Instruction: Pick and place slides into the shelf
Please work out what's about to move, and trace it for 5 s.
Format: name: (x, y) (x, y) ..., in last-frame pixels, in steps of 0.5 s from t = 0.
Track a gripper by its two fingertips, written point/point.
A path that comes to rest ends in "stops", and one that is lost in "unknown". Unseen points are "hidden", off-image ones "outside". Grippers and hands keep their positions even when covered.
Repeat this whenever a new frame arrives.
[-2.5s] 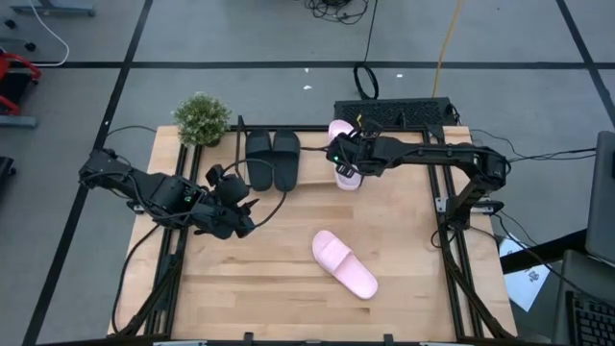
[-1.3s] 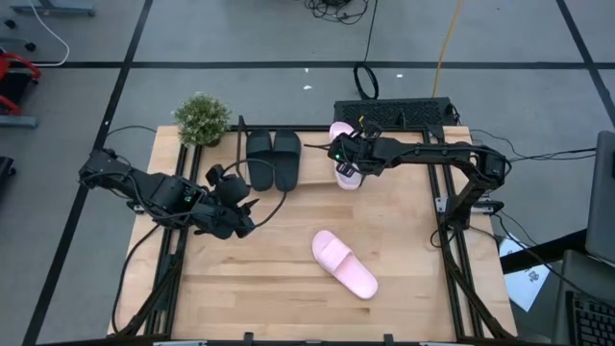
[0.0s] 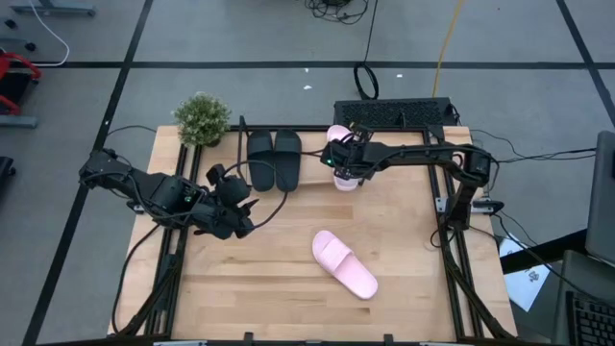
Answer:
pink slide sandal: (344, 264) (344, 264) (344, 264) (344, 264) (344, 264) (344, 264) (344, 264) (344, 264) (344, 264) (340, 258) (348, 246)
robot's right gripper: (349, 143)/(349, 143) (352, 144)/(352, 144) (352, 145)/(352, 143) (351, 148)/(352, 145) (349, 152)/(353, 144) (347, 160)/(351, 151) (336, 223)/(334, 212) (349, 260)/(343, 250) (345, 261)/(339, 251) (343, 245)/(341, 241) (339, 230)/(339, 229)

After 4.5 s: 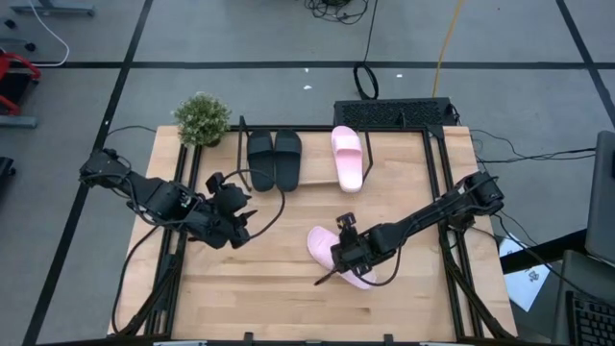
pink slide sandal: (340, 258) (348, 246) (324, 203) (317, 166) (319, 156) (318, 156) (317, 154) (313, 149) (310, 144) (316, 145) (316, 153)
robot's left gripper: (252, 199)/(257, 211) (251, 198)/(257, 211) (245, 195)/(251, 207) (230, 188)/(235, 200) (225, 179)/(230, 191) (224, 176)/(228, 188) stops
robot's right gripper: (343, 245)/(341, 241) (339, 230)/(339, 229) (339, 183)/(339, 182) (331, 150)/(331, 150) (329, 141)/(329, 141) (332, 143)/(332, 143) (331, 140)/(331, 140) (331, 143)/(331, 143) (324, 127)/(324, 127) (331, 130)/(331, 130) (330, 144)/(330, 144)

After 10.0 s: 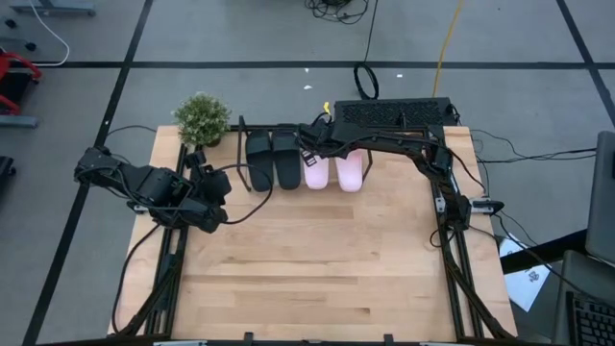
robot's left gripper: (224, 173)/(229, 186) (224, 179)/(227, 192) (216, 186)/(220, 199) (230, 233)/(228, 247) (236, 208)/(235, 221) (242, 205)/(240, 217) (243, 204)/(242, 215) stops
robot's right gripper: (326, 145)/(329, 143) (320, 125)/(324, 123) (361, 130)/(364, 127) (380, 194)/(381, 190) (402, 173)/(403, 170) (394, 188)/(394, 185) (396, 185)/(396, 183) (386, 192)/(386, 189) stops

